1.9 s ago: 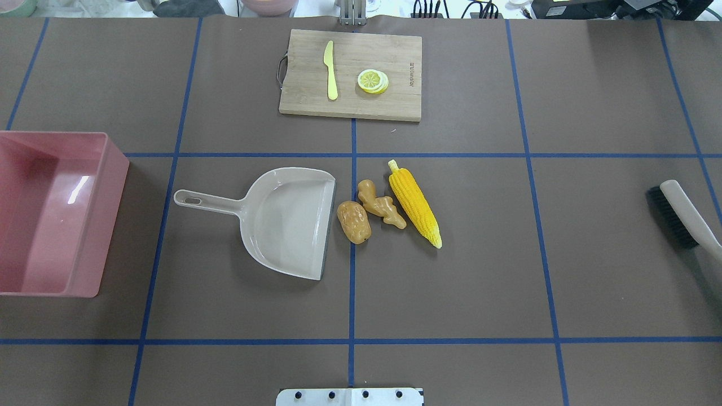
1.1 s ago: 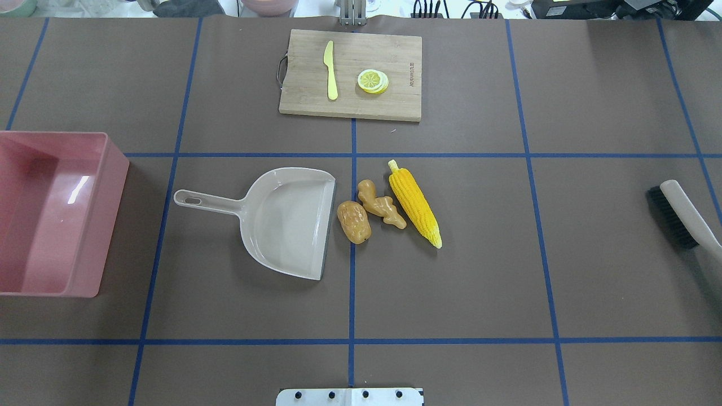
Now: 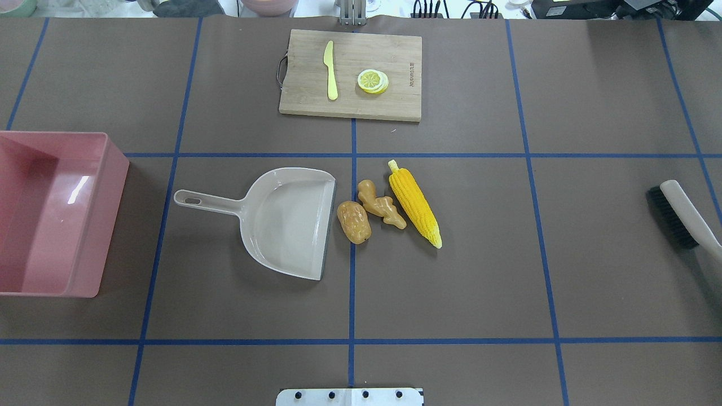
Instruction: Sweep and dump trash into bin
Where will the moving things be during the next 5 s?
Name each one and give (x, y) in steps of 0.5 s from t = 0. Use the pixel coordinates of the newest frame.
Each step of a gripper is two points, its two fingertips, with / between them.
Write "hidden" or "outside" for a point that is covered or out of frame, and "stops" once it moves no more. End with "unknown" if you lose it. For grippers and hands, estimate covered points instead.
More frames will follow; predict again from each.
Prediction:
robot's left gripper: outside (22, 149)/(51, 176) (116, 156)/(130, 193) (158, 139)/(158, 182) (167, 144)/(166, 187) (167, 149)/(167, 192) (163, 147)/(164, 190) (161, 134)/(161, 178) (185, 163)/(179, 206) (195, 179)/(187, 221) (200, 187)/(192, 228)
robot's right gripper: outside outside outside outside (689, 200)/outside (697, 258)/outside (718, 280)/outside outside (710, 268)/outside (702, 264)/outside (702, 276)/outside

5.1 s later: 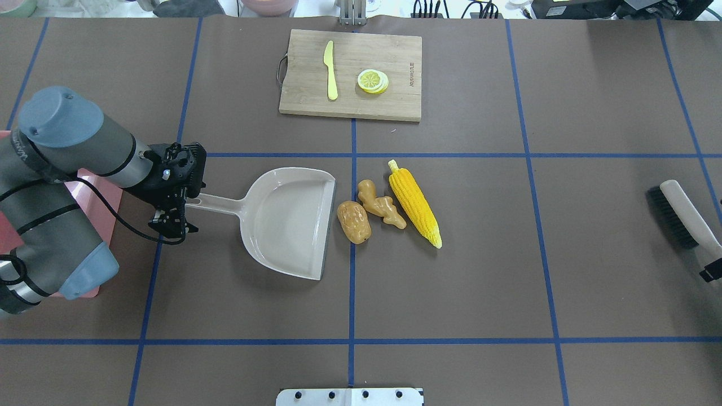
hand brush with black bristles: (695, 226) (695, 226) (692, 224) (666, 191) (640, 158) (593, 148) (537, 173) (508, 193) (490, 196) (473, 194) (460, 201)
robot's left gripper: (200, 188)/(192, 228) (202, 191)/(194, 230) (207, 193)/(198, 232) (211, 197)/(201, 235) (215, 195)/(205, 233) (224, 190)/(214, 228) stops
robot's right gripper: (702, 278)/outside (706, 283)/outside (718, 279)/outside (705, 265)/(715, 260) (653, 215)/(664, 213) (594, 188)/(605, 187) (532, 217)/(543, 216) (511, 245)/(522, 244) (493, 237)/(503, 237) (475, 234)/(485, 233) (459, 244)/(470, 243)

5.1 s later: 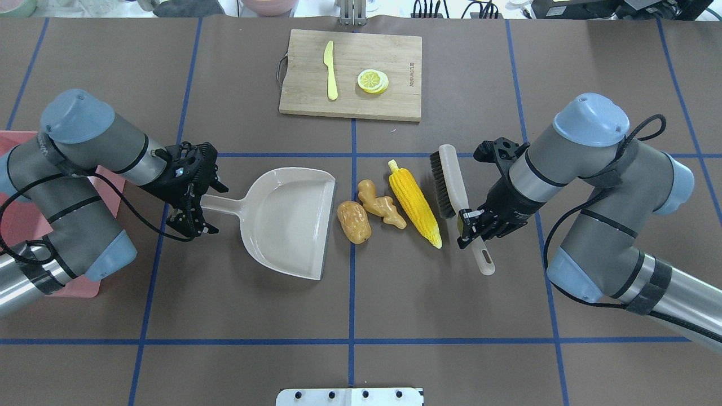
hand brush with black bristles: (458, 203) (454, 210) (447, 212) (440, 214) (432, 218) (420, 224) (407, 226) (390, 224) (377, 226) (367, 230) (354, 234)
brown potato: (353, 222) (353, 222) (353, 222) (353, 222) (353, 222) (346, 224) (337, 229) (327, 234) (321, 242) (318, 251) (305, 254)
ginger root: (380, 204) (380, 204) (380, 205) (379, 205) (376, 206) (365, 209) (352, 209) (338, 209) (324, 209) (311, 210) (304, 210)
yellow corn cob: (415, 204) (415, 204) (412, 205) (409, 205) (403, 208) (391, 212) (378, 214) (364, 213) (351, 214) (340, 216) (330, 218)
robot's right gripper: (458, 246)/(469, 245) (452, 255)/(463, 255) (449, 257)/(460, 257) (439, 254)/(450, 254) (426, 260)/(437, 260) (414, 266)/(425, 266) (403, 269)/(414, 269) (381, 266)/(392, 267) (367, 264)/(378, 264) (356, 272)/(367, 273) (342, 276)/(354, 277)

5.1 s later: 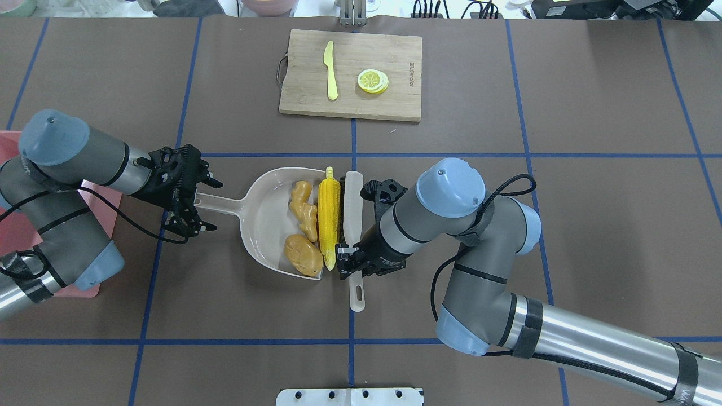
hand brush with black bristles: (352, 235) (342, 238) (328, 242) (323, 249) (315, 251) (314, 240) (321, 234) (346, 247) (348, 257) (365, 243) (403, 227)
brown potato: (303, 255) (291, 253) (278, 248) (273, 249) (270, 247) (270, 246) (272, 244) (279, 237) stops
ginger root: (303, 210) (294, 211) (285, 209) (280, 209) (278, 208) (278, 208) (280, 207) (287, 205) stops
yellow corn cob: (328, 219) (317, 221) (308, 222) (304, 223) (300, 223) (300, 223) (305, 220) (324, 214) (335, 210) (365, 204) (418, 192)
robot's left gripper: (219, 188)/(213, 227) (217, 189)/(211, 228) (216, 190)/(209, 229) (216, 191)/(210, 228) (218, 195)/(213, 225) (218, 195)/(213, 225) (219, 198)/(214, 224) (220, 204)/(218, 219) stops
robot's right gripper: (340, 276)/(351, 278) (326, 281)/(338, 283) (313, 285)/(325, 286) (309, 295)/(321, 296) (297, 296)/(310, 298) (283, 297)/(295, 299) (303, 274)/(315, 277) (332, 294)/(344, 295) (335, 302)/(348, 303) (339, 284)/(352, 286) (393, 277)/(405, 277)

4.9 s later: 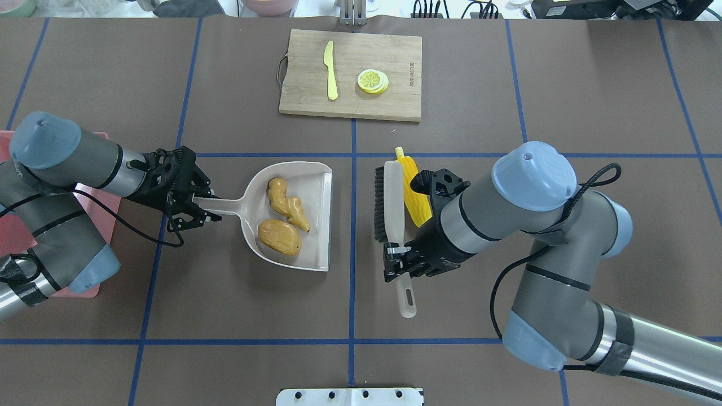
hand brush with black bristles: (394, 229) (451, 215) (492, 202) (519, 189) (501, 180) (468, 200) (444, 209) (425, 240) (405, 272) (392, 287) (385, 284)
yellow corn cob: (414, 193) (435, 188) (448, 186) (457, 184) (455, 185) (432, 201) (397, 228) (381, 240) (365, 251) (339, 253) (334, 253)
robot's right gripper: (383, 278)/(396, 279) (468, 263)/(480, 261) (518, 249)/(530, 246) (536, 229)/(547, 225) (511, 219)/(522, 215) (473, 245)/(484, 241) (448, 246)/(459, 243) (423, 275)/(434, 272) (403, 318)/(415, 315) (392, 333)/(404, 331) (383, 333)/(395, 331)

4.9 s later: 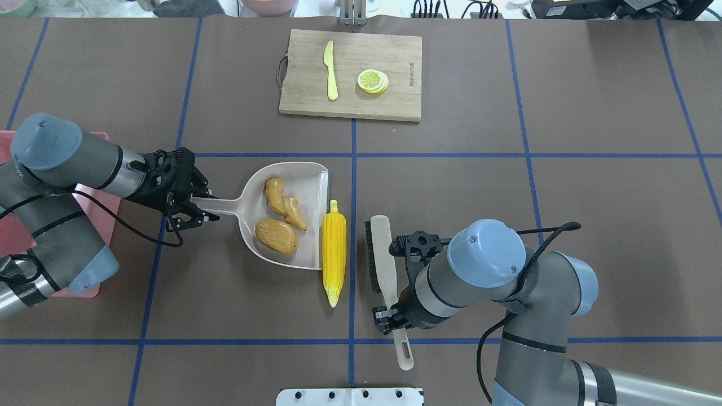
beige dustpan: (274, 214) (273, 214) (271, 216) (268, 218) (267, 219) (267, 219) (267, 219) (266, 220) (265, 221) (262, 223) (260, 224)
hand brush with black bristles: (386, 283) (381, 293) (361, 289) (339, 284) (327, 275) (326, 273) (324, 273) (321, 273) (323, 272) stops
brown potato: (275, 236) (275, 237) (273, 239) (270, 242) (268, 242) (267, 242) (267, 243) (266, 244) (265, 245) (264, 246) (261, 249)
ginger root: (283, 204) (282, 205) (280, 207) (277, 209) (273, 210) (273, 210) (273, 210) (272, 210) (271, 210) (269, 212) (267, 214)
yellow corn cob: (334, 253) (334, 253) (324, 248) (312, 244) (301, 242) stops
robot's left gripper: (218, 204)/(216, 218) (217, 205)/(214, 219) (215, 206)/(212, 220) (211, 209)/(209, 223) (210, 209)/(207, 224) (210, 209)/(207, 223) (210, 209)/(208, 224) (209, 210)/(206, 224) (208, 210)/(205, 225) stops
robot's right gripper: (383, 331)/(395, 329) (375, 341)/(387, 339) (347, 337)/(359, 335) (325, 330)/(337, 330) (311, 321)/(324, 321) (310, 318)/(323, 318) (310, 321)/(322, 321) (302, 318)/(315, 319) (305, 316)/(319, 317) (311, 317)/(325, 318) (311, 318)/(324, 319)

